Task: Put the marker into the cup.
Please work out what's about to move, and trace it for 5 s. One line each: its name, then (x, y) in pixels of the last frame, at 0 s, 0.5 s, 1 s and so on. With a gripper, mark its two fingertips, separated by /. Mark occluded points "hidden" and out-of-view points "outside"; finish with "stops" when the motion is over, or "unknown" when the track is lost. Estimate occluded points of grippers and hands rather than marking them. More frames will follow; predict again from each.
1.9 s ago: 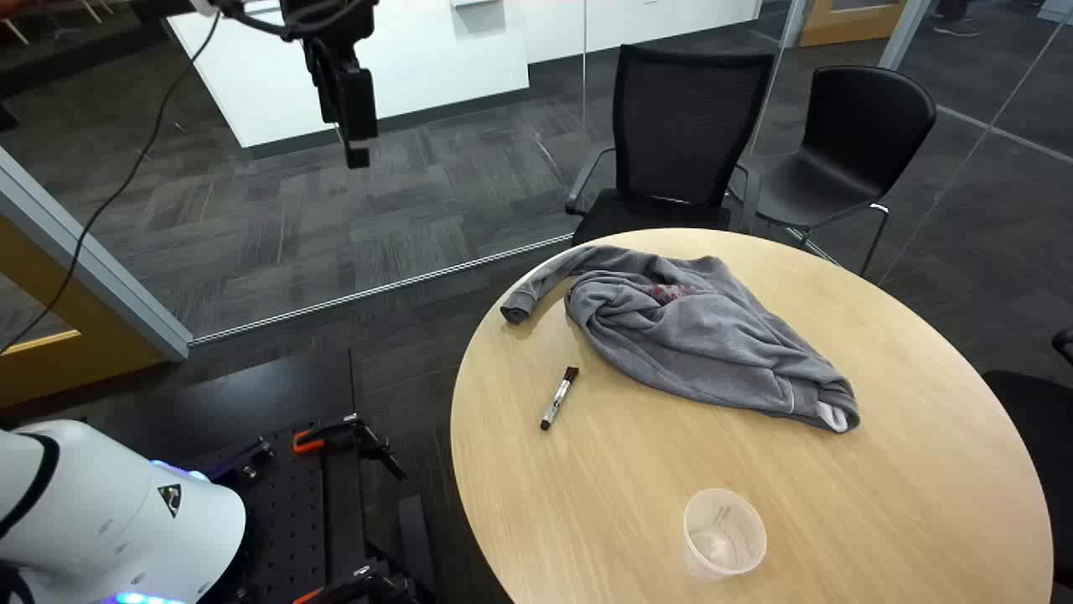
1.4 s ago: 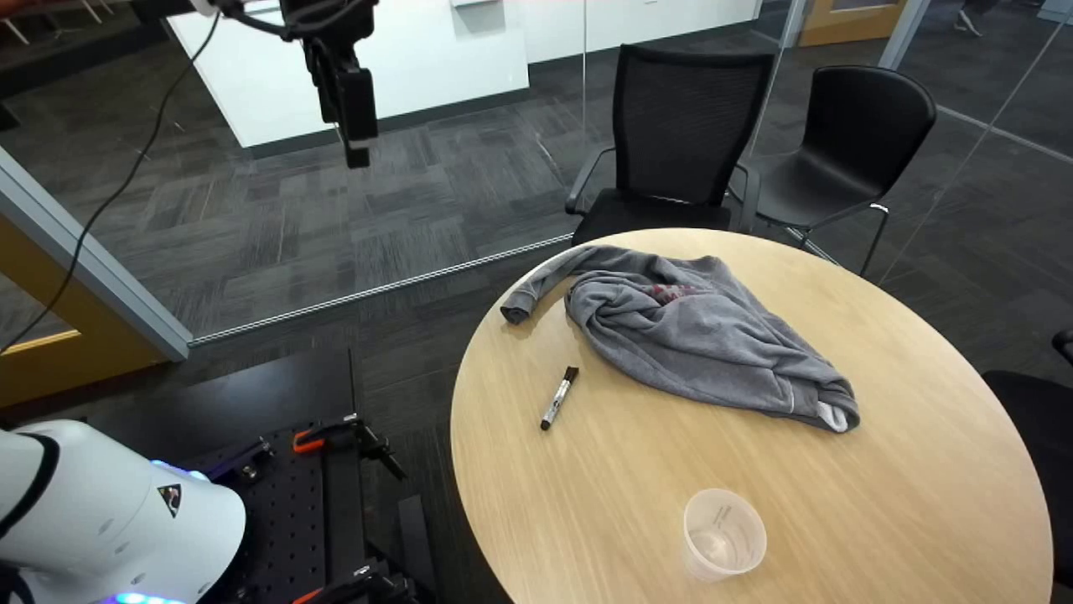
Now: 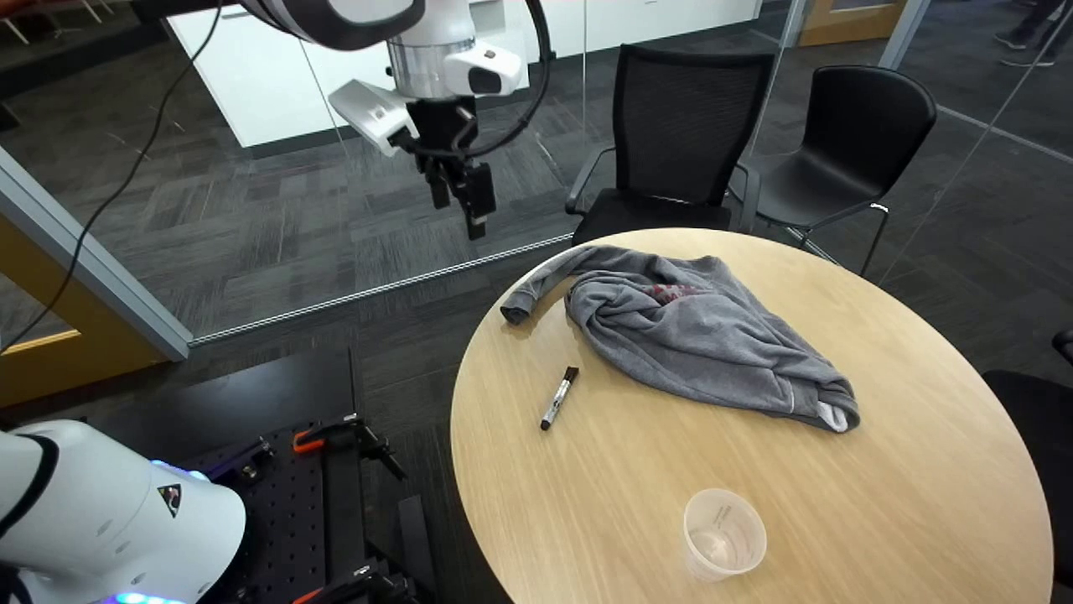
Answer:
gripper: (477, 233)/(444, 205) (502, 285)/(468, 252) (502, 286)/(468, 253) (515, 314)/(470, 289) (552, 341)/(503, 322) (572, 355)/(525, 338) (574, 378)/(526, 361) (577, 385)/(531, 368) (581, 388)/(537, 370) (579, 391)/(547, 376) (570, 391)/(561, 387)

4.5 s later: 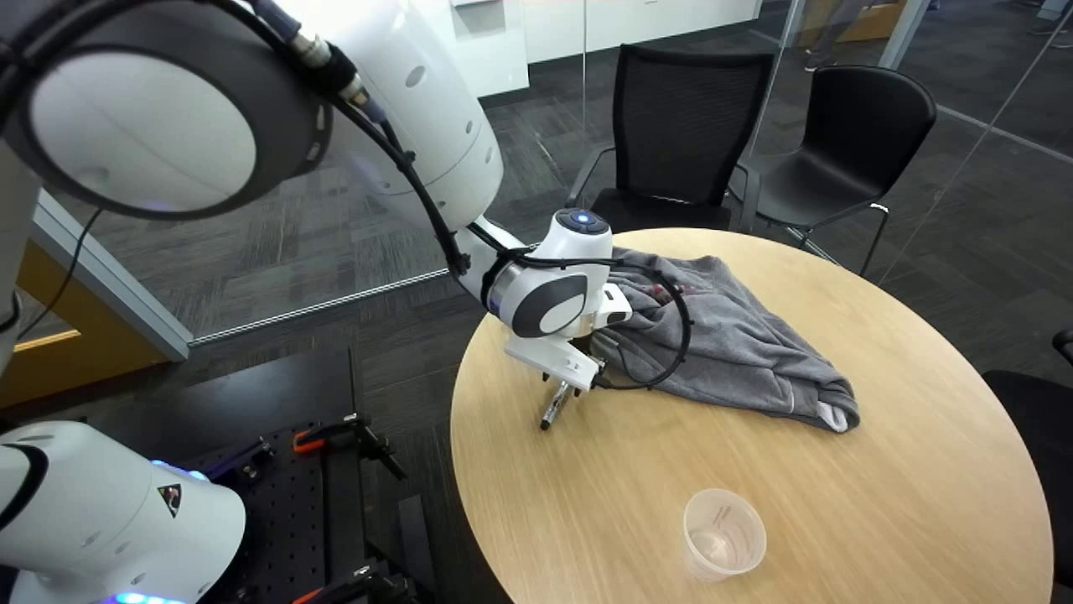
black and white marker: (558, 398) (552, 382) (546, 366) (525, 317) (518, 290) (526, 295) (565, 312) (606, 330) (647, 347) (676, 361) (704, 374)
gripper: (579, 391)/(548, 377) (569, 391)/(561, 387) (558, 369)/(550, 364) (538, 320)/(531, 313) (539, 291)/(532, 282) (545, 296)/(539, 286) (592, 335)/(587, 326) (623, 341)/(622, 333) (660, 353)/(663, 346) (684, 365)/(690, 358) (705, 382)/(716, 375)

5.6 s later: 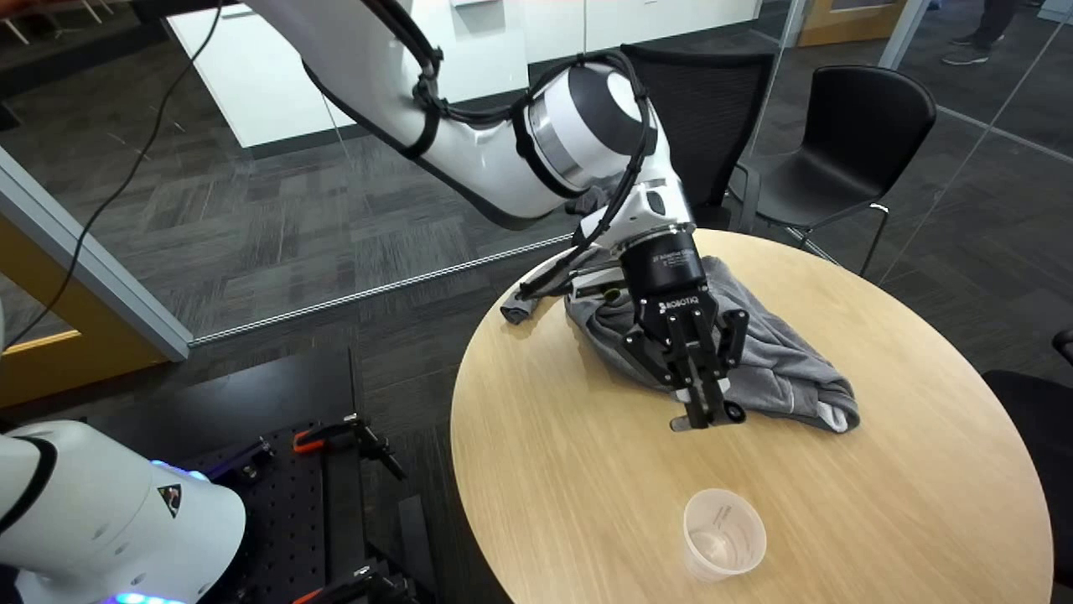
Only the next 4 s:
black and white marker: (708, 419) (745, 461) (778, 498) (782, 513) (774, 526) (764, 530) (726, 547) stops
gripper: (702, 425)/(719, 420) (742, 469)/(759, 463) (777, 505)/(793, 500) (783, 520)/(796, 515) (773, 532)/(785, 526) (765, 535)/(783, 527) (746, 516)/(796, 493) (738, 475)/(805, 447) (720, 437)/(798, 407)

